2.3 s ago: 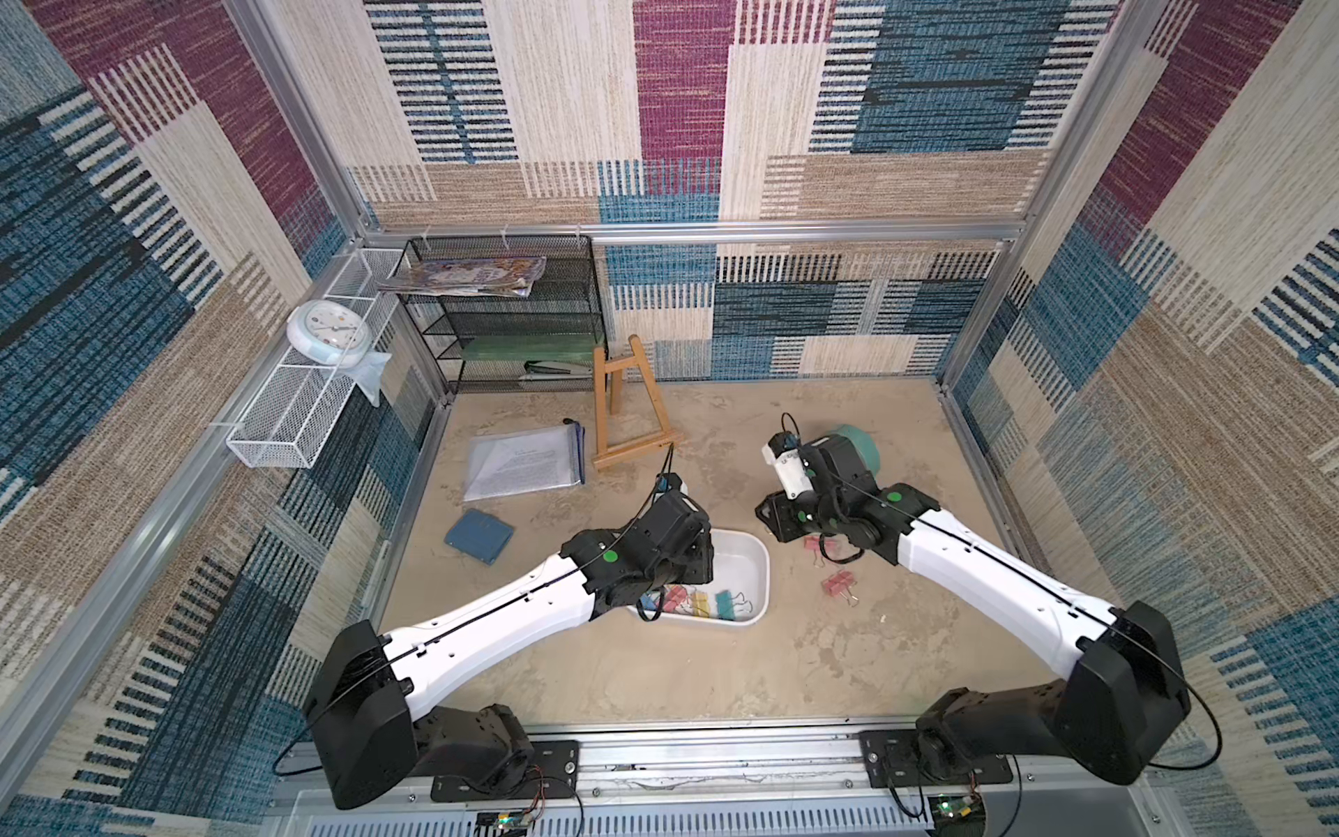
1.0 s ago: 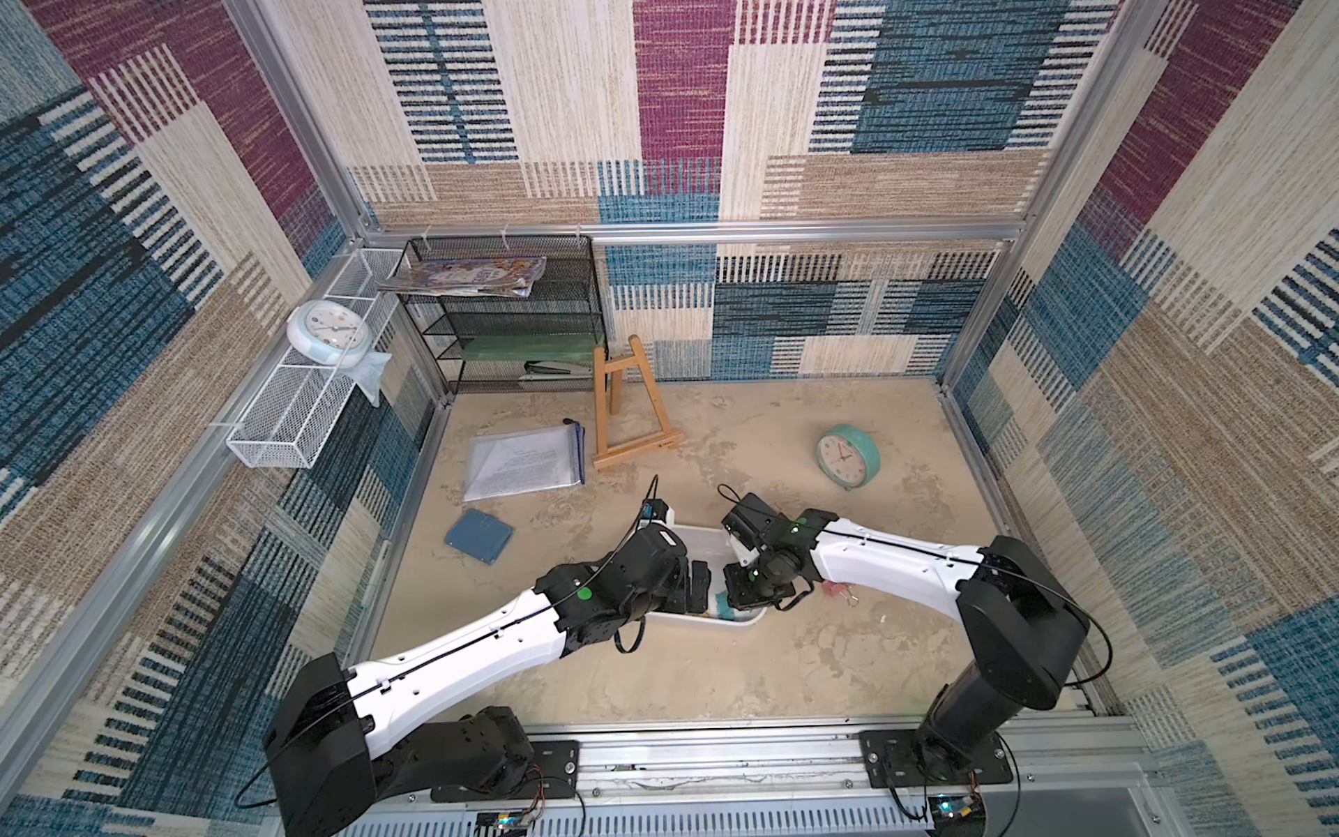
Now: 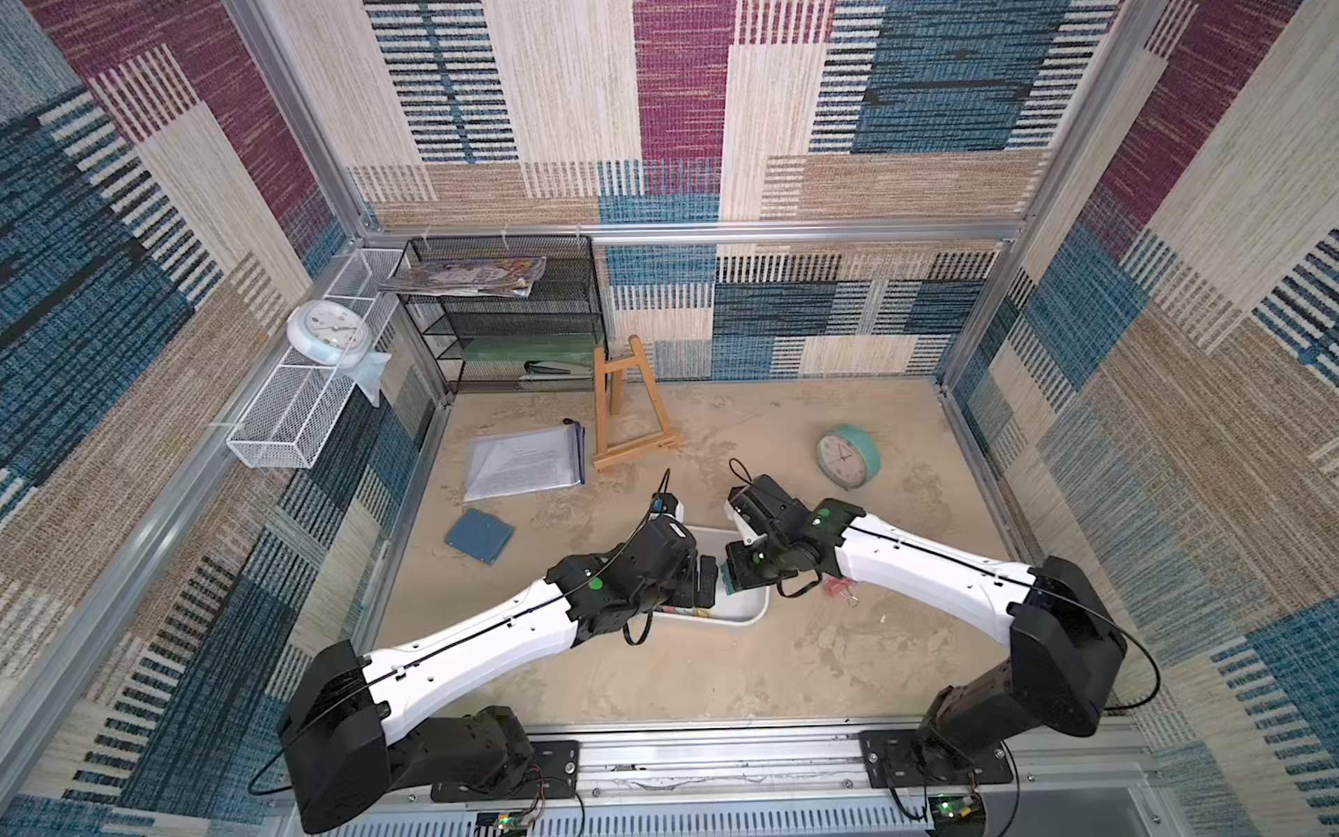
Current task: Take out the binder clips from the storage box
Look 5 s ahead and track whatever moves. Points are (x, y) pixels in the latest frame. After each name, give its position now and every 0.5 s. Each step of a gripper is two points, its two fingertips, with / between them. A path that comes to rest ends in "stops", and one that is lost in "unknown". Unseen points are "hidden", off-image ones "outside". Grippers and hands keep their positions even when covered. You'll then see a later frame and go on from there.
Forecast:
robot's left gripper: (660, 567)/(716, 573) (700, 560)/(755, 569) (724, 569)/(780, 583) (712, 564)/(769, 578) (706, 561)/(764, 577) (689, 555)/(736, 568) (661, 563)/(686, 568) (685, 572)/(699, 578) (681, 570)/(694, 576) (680, 570)/(682, 571) (684, 562)/(687, 563)
robot's right gripper: (731, 575)/(733, 574) (799, 560)/(801, 560) (802, 576)/(804, 576) (791, 577)/(792, 578) (789, 575)/(790, 576) (800, 545)/(814, 554) (756, 520)/(776, 525) (743, 538)/(763, 543) (734, 552)/(751, 557) stops

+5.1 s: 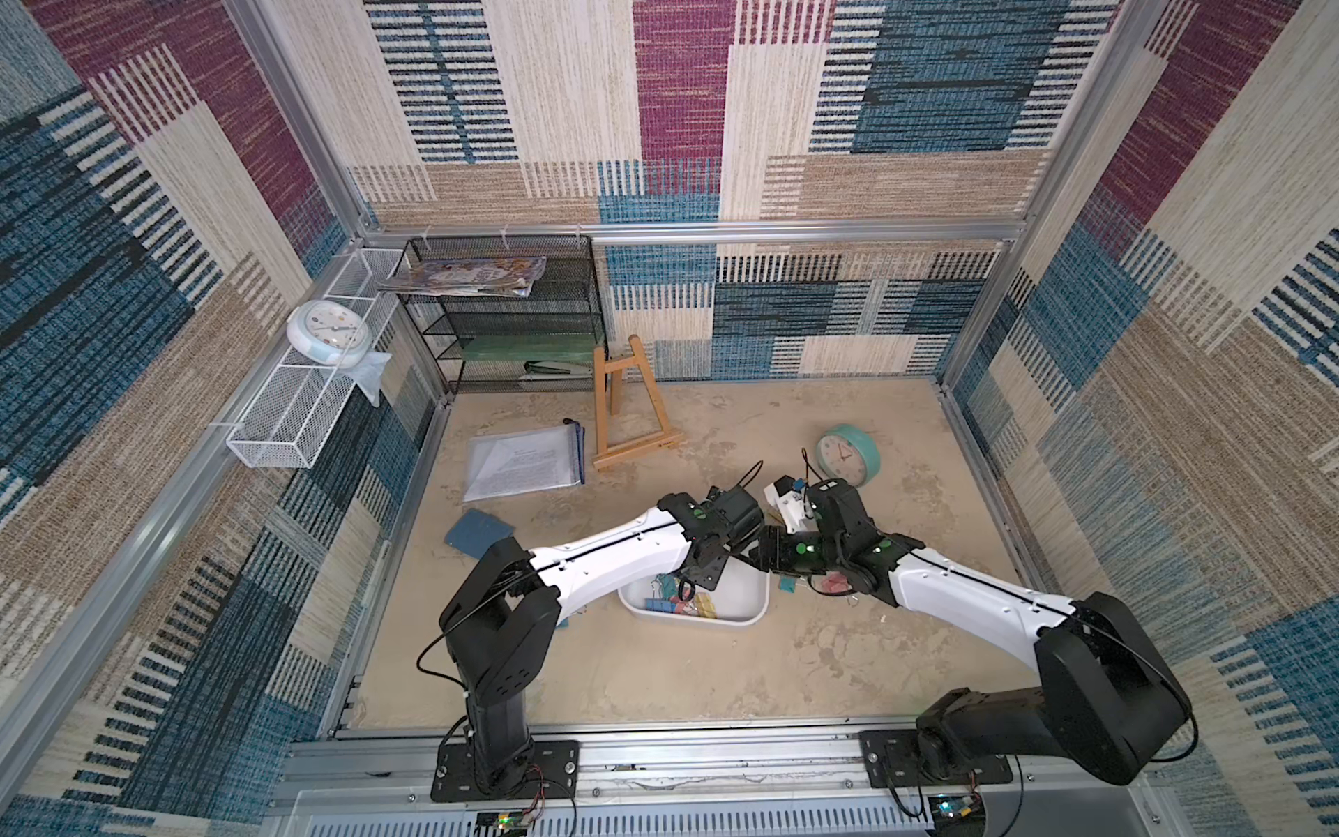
robot's left gripper: (686, 565)/(689, 566) (697, 563)/(700, 564) (670, 560)/(673, 561) (596, 627)/(599, 627) (601, 631)/(604, 631) (599, 635)/(604, 636) (600, 608)/(627, 609) (662, 565)/(681, 566) (670, 567)/(690, 567) stops
robot's right gripper: (731, 551)/(748, 555) (730, 550)/(747, 554) (717, 546)/(734, 544) (691, 573)/(708, 566) (688, 579)/(706, 574) (685, 582)/(703, 578) (693, 563)/(713, 558) (725, 544)/(749, 543) (726, 554)/(749, 554) stops

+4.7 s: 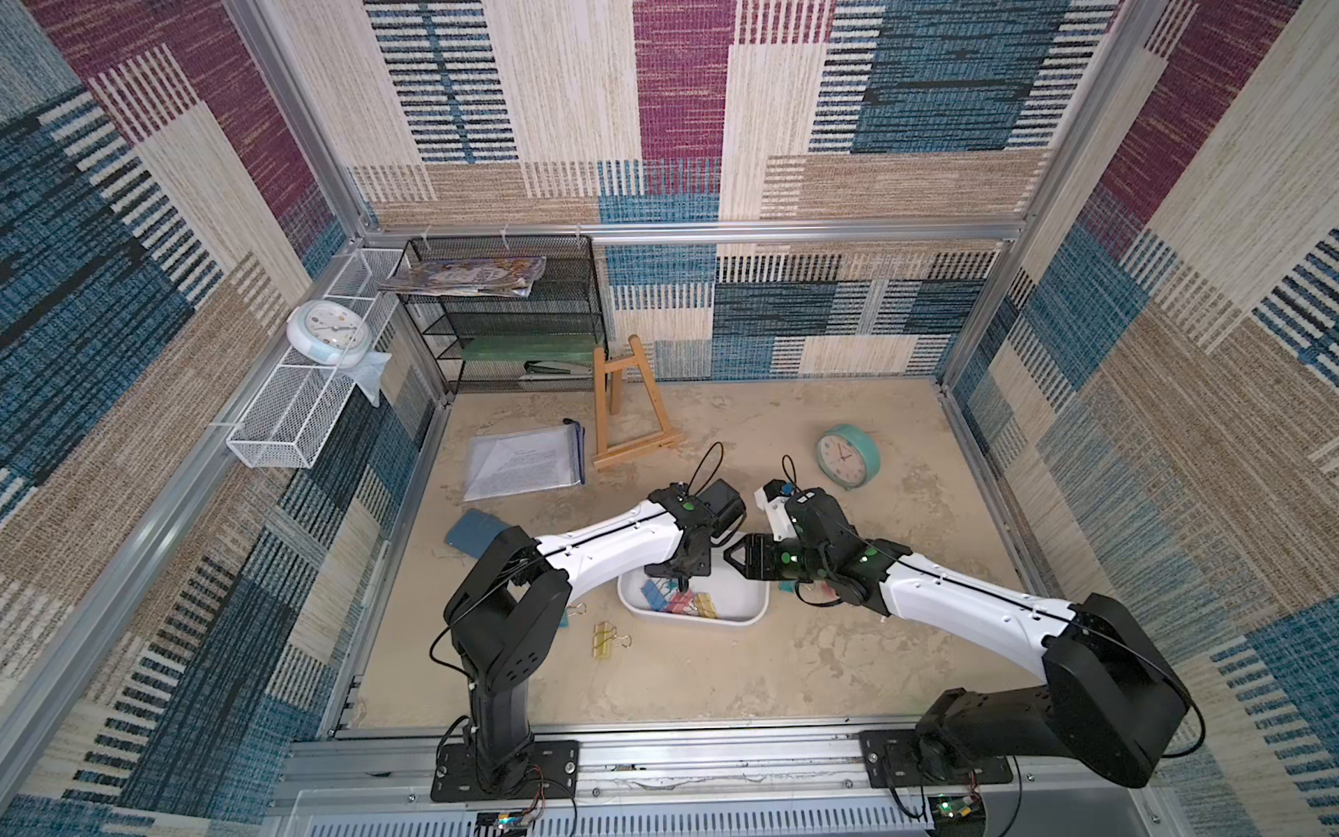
teal binder clip: (684, 582) (684, 582) (690, 580) hidden hidden hidden (573, 534) (573, 534) hidden hidden hidden
robot's left gripper: (673, 566)/(676, 566) (684, 566)/(686, 566) (690, 563)/(693, 564) (685, 543)/(688, 543) (610, 514)/(613, 514) (583, 501)/(586, 502) (577, 519)/(580, 519) (566, 519)/(581, 522) (601, 524)/(620, 525) (680, 556)/(706, 566) (678, 556)/(698, 565)
robot's right gripper: (725, 554)/(747, 555) (725, 556)/(747, 556) (725, 555)/(748, 556) (732, 534)/(754, 534) (674, 509)/(694, 506) (651, 511)/(671, 511) (652, 519)/(671, 521) (658, 515)/(677, 517) (678, 521)/(699, 522) (725, 543)/(748, 547) (728, 545)/(752, 547)

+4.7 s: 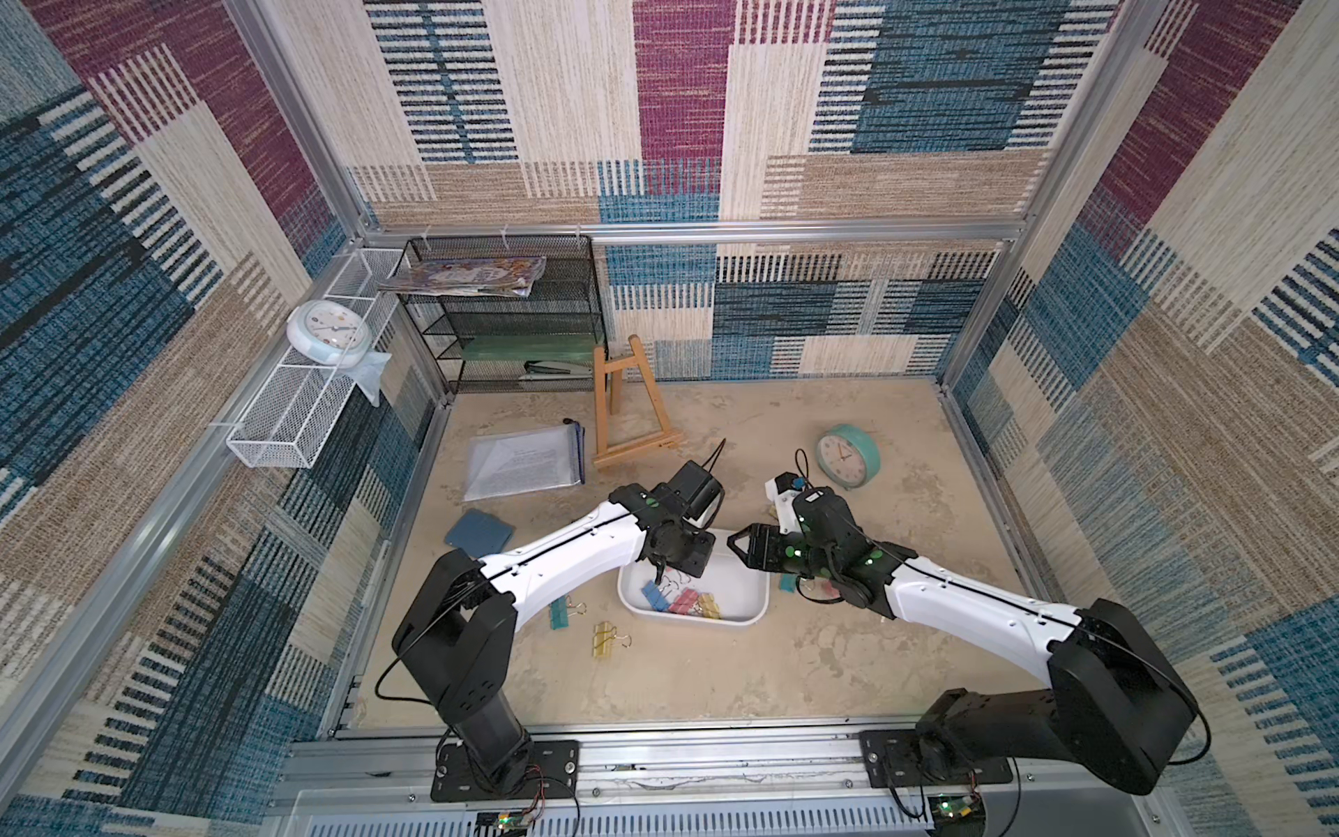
robot's left gripper: (680, 552)/(705, 562) (677, 553)/(695, 563) (675, 559)/(687, 567) (676, 554)/(678, 556) (672, 547)/(674, 548) (653, 526)/(656, 527) (616, 512)/(619, 512) (608, 511)/(611, 511) (603, 517)/(606, 517) (597, 522)/(600, 523) (599, 512)/(608, 515)
robot's right gripper: (729, 541)/(753, 543) (727, 545)/(751, 548) (725, 547)/(749, 550) (725, 548)/(749, 551) (724, 546)/(748, 549) (713, 539)/(735, 541) (704, 535)/(724, 536) stops

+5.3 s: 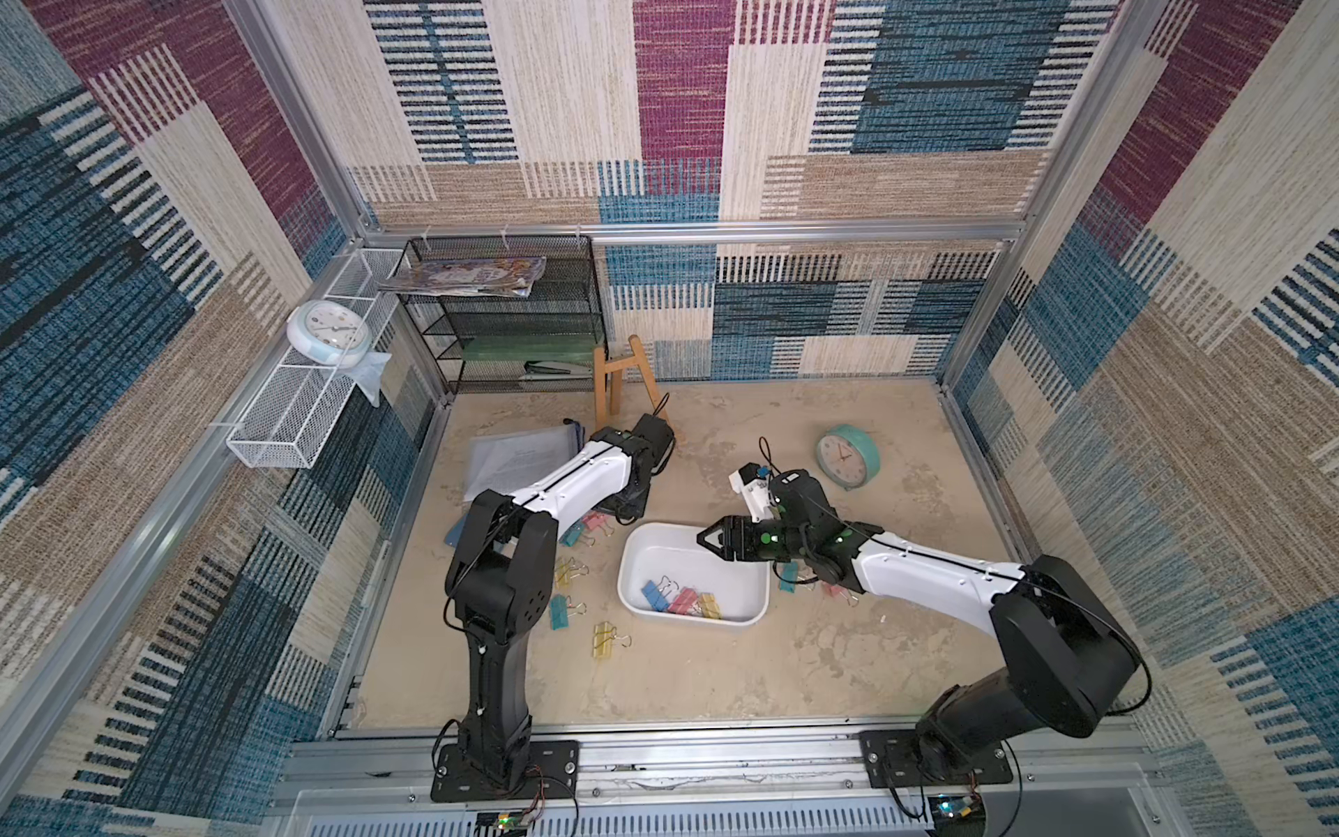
blue binder clip: (655, 596) (655, 596) (655, 596) (655, 595) (684, 601) (732, 612) (780, 623) (799, 626) (798, 623) stops
robot's left gripper: (601, 505)/(616, 509) (596, 525)/(614, 525) (585, 572)/(615, 563) (590, 582)/(634, 570) (597, 585)/(646, 571) (637, 600)/(689, 598) (697, 602)/(755, 613) (709, 599)/(768, 612) (714, 596)/(773, 610) (705, 591)/(764, 604) (684, 585)/(744, 597)
robot's right gripper: (698, 538)/(718, 539) (668, 555)/(687, 552) (654, 571)/(670, 567) (656, 581)/(663, 579) (663, 564)/(664, 564) (738, 560)/(739, 560) (810, 618)/(811, 619) (814, 621)/(816, 621) (808, 611)/(810, 612) (804, 607)/(811, 611) (803, 573)/(817, 579)

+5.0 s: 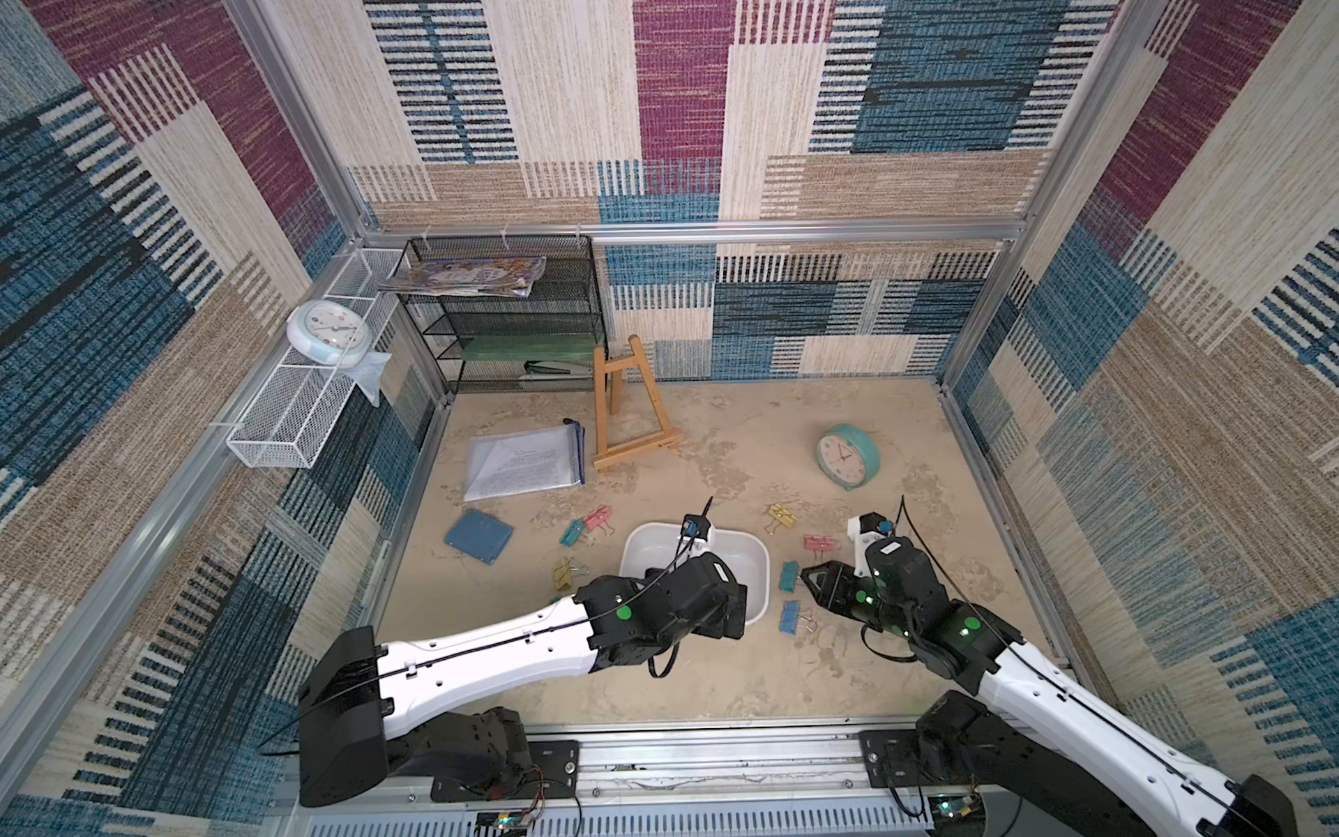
robot's left gripper: (684, 585)/(744, 597) (627, 578)/(686, 579) (590, 580)/(649, 575) (590, 577)/(649, 571) (590, 575)/(649, 569) (594, 576)/(652, 571) (605, 574)/(663, 572) (605, 573)/(663, 571) (617, 571)/(675, 571) (619, 570)/(677, 571) (651, 566)/(706, 571)
robot's right gripper: (803, 573)/(817, 579) (726, 563)/(741, 561) (689, 596)/(709, 589) (699, 600)/(713, 594) (716, 593)/(731, 587) (708, 604)/(722, 598) (717, 600)/(724, 597) (724, 592)/(726, 591) (734, 573)/(736, 572) (737, 568)/(738, 567) (788, 553)/(790, 552)

